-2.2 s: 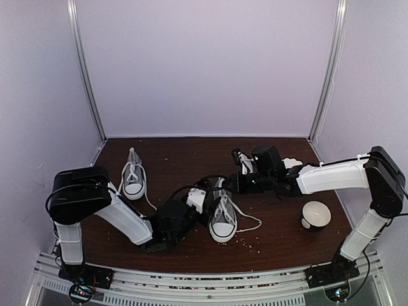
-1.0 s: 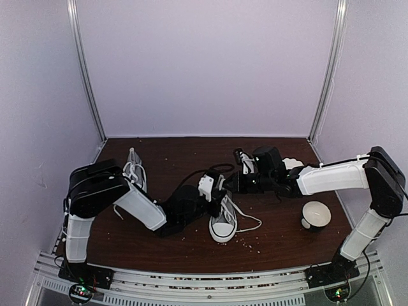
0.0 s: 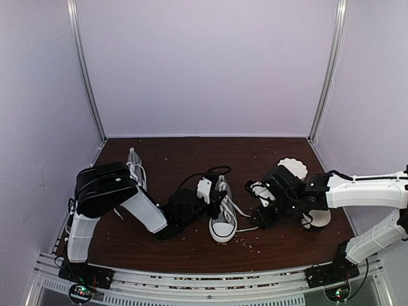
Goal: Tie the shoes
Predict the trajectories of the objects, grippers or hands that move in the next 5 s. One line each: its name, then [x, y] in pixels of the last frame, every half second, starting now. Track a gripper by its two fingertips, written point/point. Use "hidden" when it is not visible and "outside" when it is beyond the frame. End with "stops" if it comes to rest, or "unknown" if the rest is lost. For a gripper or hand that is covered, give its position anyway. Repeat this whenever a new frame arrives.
robot's left gripper: [225, 192]/[225, 192] [227, 192]/[227, 192] [227, 192]/[227, 192] [227, 191]/[227, 191] [226, 192]/[226, 192] [226, 192]/[226, 192] [225, 192]/[225, 192] [225, 192]/[225, 192] [217, 188]/[229, 201] [202, 169]/[210, 172] [198, 196]/[209, 200]
robot's right gripper: [251, 221]/[259, 215] [249, 235]/[252, 225] [250, 230]/[250, 230] [237, 151]/[237, 151] [204, 160]/[209, 160] [227, 165]/[235, 165] [218, 184]/[227, 184] [221, 184]/[221, 184] stops

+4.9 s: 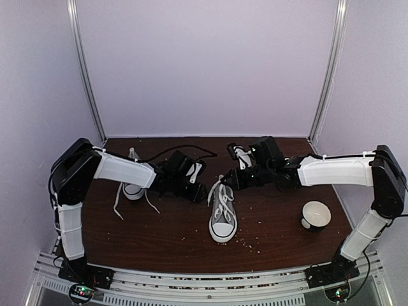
robot's left gripper: [197, 192]/[208, 196] [203, 196]/[211, 200] [197, 203]/[197, 203] [207, 190]/[215, 196] [209, 194]/[215, 198] [213, 205]/[218, 211] [208, 205]/[216, 213] [209, 189]/[217, 198] [205, 198]/[210, 205] [201, 204]/[201, 204] [219, 224]/[219, 224]

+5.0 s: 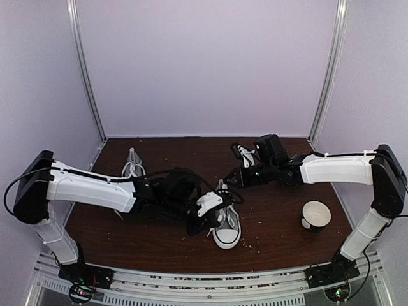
robot's left gripper: [219, 224]/[219, 224] [248, 218]/[248, 218] [253, 208]/[254, 209] [251, 207]/[256, 221] [211, 189]/[217, 202] [222, 191]/[227, 203] [223, 194]/[227, 207] [227, 194]/[228, 202] [229, 196]/[230, 199] [227, 201]/[227, 201] [226, 201]/[226, 201]
robot's right gripper: [225, 181]/[225, 181] [225, 182]/[225, 182] [225, 183]/[225, 183] [226, 182]/[226, 182] [225, 185]/[225, 185] [223, 184]/[223, 184] [221, 185]/[221, 185] [222, 185]/[222, 185] [222, 185]/[222, 185] [227, 179]/[233, 178] [233, 191]/[237, 190]

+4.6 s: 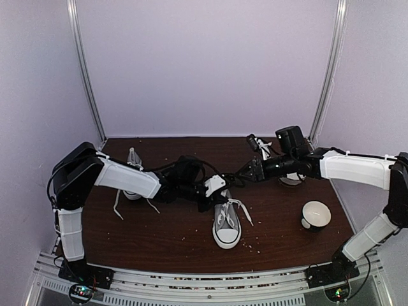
robot's right gripper: [236, 176]/[241, 175] [229, 187]/[231, 186] [229, 197]/[230, 196] [231, 206]/[231, 206] [232, 208]/[233, 208] [229, 207]/[230, 207] [227, 211]/[228, 211] [227, 215]/[228, 215] [236, 207]/[238, 206] [226, 200]/[229, 201] [226, 196]/[227, 196]

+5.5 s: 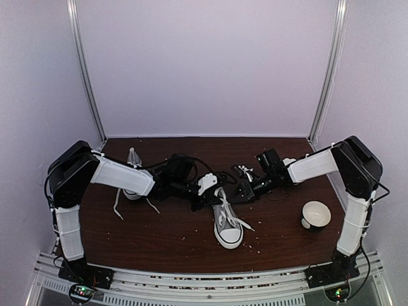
robot's left gripper: [221, 200]/[221, 202] [222, 199]/[222, 201] [221, 200]/[221, 203] [220, 200]/[221, 203] [220, 200]/[221, 203] [220, 195]/[221, 202] [223, 191]/[224, 200] [224, 194]/[225, 204] [227, 195]/[228, 201] [228, 198]/[228, 198] [228, 196]/[228, 196]
robot's right gripper: [228, 201]/[229, 201] [229, 200]/[229, 200] [230, 200]/[231, 200] [227, 201]/[228, 201] [226, 199]/[226, 199] [228, 195]/[228, 195] [227, 198]/[227, 198] [228, 196]/[228, 196] [228, 197]/[228, 197] [228, 197]/[228, 197] [234, 189]/[235, 190]

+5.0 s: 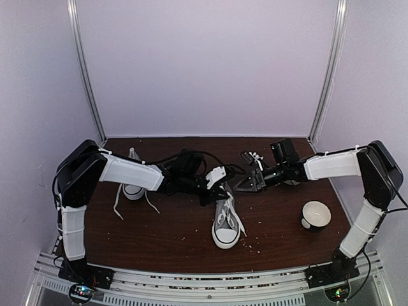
robot's left gripper: [228, 196]/[228, 196] [228, 196]/[228, 196] [228, 196]/[228, 196] [228, 198]/[228, 198] [227, 198]/[227, 198] [227, 197]/[227, 197] [228, 197]/[228, 197] [223, 191]/[225, 201] [224, 183]/[227, 192] [221, 186]/[223, 193] [212, 179]/[211, 196]
robot's right gripper: [234, 189]/[235, 190] [231, 195]/[232, 196] [227, 189]/[227, 190] [229, 198]/[230, 198] [228, 198]/[229, 199] [229, 198]/[229, 198] stops

